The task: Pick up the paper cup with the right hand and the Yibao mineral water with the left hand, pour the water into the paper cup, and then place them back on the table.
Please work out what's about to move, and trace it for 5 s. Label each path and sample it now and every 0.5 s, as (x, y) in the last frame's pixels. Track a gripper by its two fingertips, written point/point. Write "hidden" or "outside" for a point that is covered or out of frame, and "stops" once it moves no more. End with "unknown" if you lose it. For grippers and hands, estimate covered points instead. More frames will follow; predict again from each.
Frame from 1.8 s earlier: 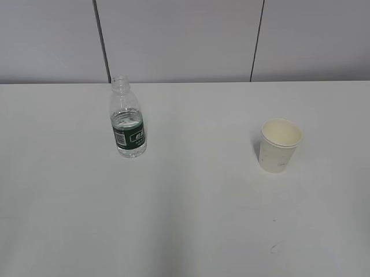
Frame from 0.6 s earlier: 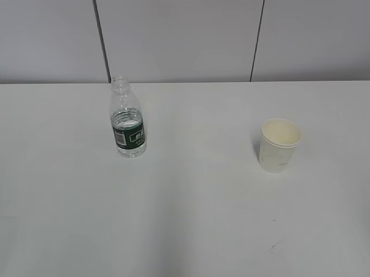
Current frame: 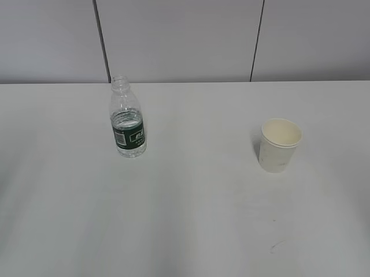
robot's left gripper: outside outside outside outside outside/(5, 93) outside/(9, 96) (6, 101)/(19, 103) (7, 99)/(20, 101) stops
robot's right gripper: outside outside outside (317, 136)/(345, 131) (301, 156)/(326, 152) (301, 167)/(326, 164) (294, 164)/(327, 161) (280, 165)/(311, 161) (267, 158)/(295, 155) (263, 151)/(291, 148) (258, 143)/(285, 139)

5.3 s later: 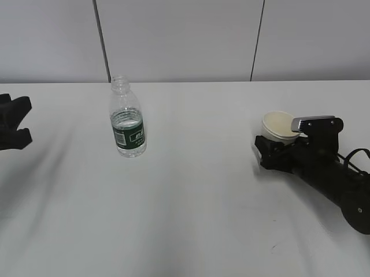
clear water bottle with green label: (128, 119) (128, 119) (128, 119) (128, 119) (127, 117) (125, 113) (127, 113) (119, 101) (107, 99) (99, 98) (101, 100)
white paper cup: (279, 138) (273, 140) (269, 141) (265, 142) (265, 142) (261, 142) (239, 145) (200, 144) (172, 146) (160, 140) (159, 137)
robot's left gripper: (12, 101)/(25, 104) (45, 128)/(63, 135) (68, 140)/(90, 150) (116, 115)/(136, 128) (126, 114)/(145, 124) (132, 117)/(144, 124) (134, 117)/(145, 126) (124, 104)/(135, 116) (107, 100)/(116, 115) (98, 93)/(105, 109) (102, 95)/(106, 112)
robot's right gripper: (260, 142)/(283, 139) (256, 145)/(276, 141) (253, 146)/(272, 142) (249, 147)/(268, 142) (249, 147)/(268, 142) (245, 149)/(264, 143) (222, 154)/(237, 143) (183, 154)/(197, 141) (157, 159)/(170, 144) (147, 150)/(158, 135) (148, 149)/(159, 135)

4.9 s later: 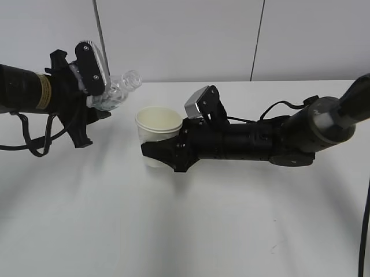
clear water bottle with green label: (101, 99) (104, 103) (106, 104) (108, 104) (106, 104) (104, 103) (103, 103) (103, 103) (102, 104) (104, 104) (106, 103)
white paper cup: (159, 137) (161, 139) (161, 139) (161, 143) (161, 144) (161, 145) (161, 146) stops
robot's left gripper: (101, 94)/(106, 111) (106, 96)/(109, 113) (108, 97)/(111, 115) (108, 97)/(108, 115) (106, 96)/(105, 114) (103, 93)/(101, 111) (101, 92)/(98, 110) (101, 91)/(98, 109) (101, 91)/(97, 108) (101, 90)/(98, 108) (104, 90)/(100, 108)
robot's right gripper: (147, 148)/(158, 134) (148, 150)/(160, 136) (148, 150)/(160, 136) (149, 154)/(161, 140) (150, 156)/(162, 141) (150, 157)/(161, 142) (150, 157)/(161, 143) (150, 158)/(161, 143) stops

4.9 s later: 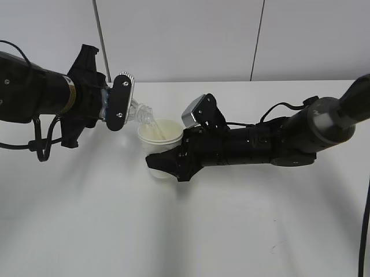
clear water bottle with green label: (106, 103) (106, 103) (106, 103) (106, 103) (106, 103) (106, 103) (106, 103) (106, 100) (105, 93) (101, 97) (96, 110)
white paper cup: (161, 148) (161, 149) (161, 149) (161, 149) (161, 149) (161, 149) (161, 149) (161, 149) (161, 149) (164, 144) (166, 142)
robot's left gripper: (104, 90)/(101, 108) (104, 90)/(100, 108) (103, 90)/(99, 107) (103, 90)/(99, 107) (103, 90)/(99, 107) (103, 90)/(99, 107) (103, 88)/(99, 106) (102, 88)/(99, 106) (100, 87)/(101, 105) (100, 96)/(111, 109) (96, 115)/(110, 125)
robot's right gripper: (151, 160)/(162, 145) (151, 161)/(162, 146) (151, 161)/(162, 146) (151, 161)/(162, 146) (151, 161)/(162, 146) (151, 161)/(162, 146) (151, 161)/(162, 147) (151, 161)/(162, 147) (151, 162)/(162, 147) (153, 155)/(165, 141) (155, 152)/(167, 139)

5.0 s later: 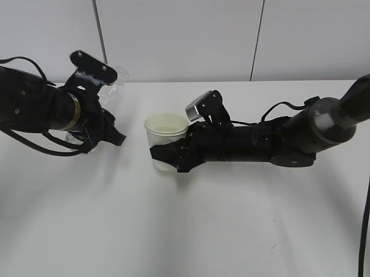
clear water bottle with green label: (96, 111) (72, 107) (74, 90) (86, 87) (93, 86) stops
white paper cup: (166, 142) (169, 137) (169, 134) (173, 126) (182, 114) (200, 104) (232, 99) (244, 95) (243, 101) (242, 108) (243, 107)
robot's left gripper: (94, 115)/(108, 124) (69, 111)/(84, 115) (74, 96)/(89, 100) (87, 89)/(101, 91) (92, 92)/(106, 94) stops
robot's right gripper: (155, 152)/(167, 139) (156, 145)/(169, 135) (156, 143)/(170, 133) (158, 135)/(173, 126) (167, 120)/(183, 114) (188, 109)/(207, 104) (217, 104)/(236, 102) (230, 101)/(249, 99) (230, 106)/(249, 103) (230, 113)/(248, 110) (230, 112)/(249, 109)

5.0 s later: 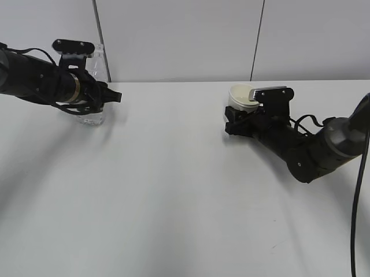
clear water bottle with green label: (93, 87) (93, 87) (93, 87) (93, 87) (93, 86) (93, 85) (94, 84) (92, 78) (95, 73) (110, 79) (123, 83)
robot's left gripper: (92, 93)/(106, 95) (92, 93)/(106, 95) (92, 93)/(106, 95) (92, 93)/(106, 95) (92, 93)/(106, 95) (92, 92)/(106, 94) (93, 90)/(107, 92) (90, 84)/(105, 87) (94, 80)/(108, 82) (111, 86)/(123, 88) (123, 90)/(134, 94)
robot's right gripper: (230, 112)/(249, 109) (228, 115)/(251, 112) (229, 116)/(252, 112) (232, 119)/(256, 116) (238, 121)/(262, 118) (241, 124)/(266, 121) (242, 124)/(266, 120) (242, 120)/(266, 116) stops

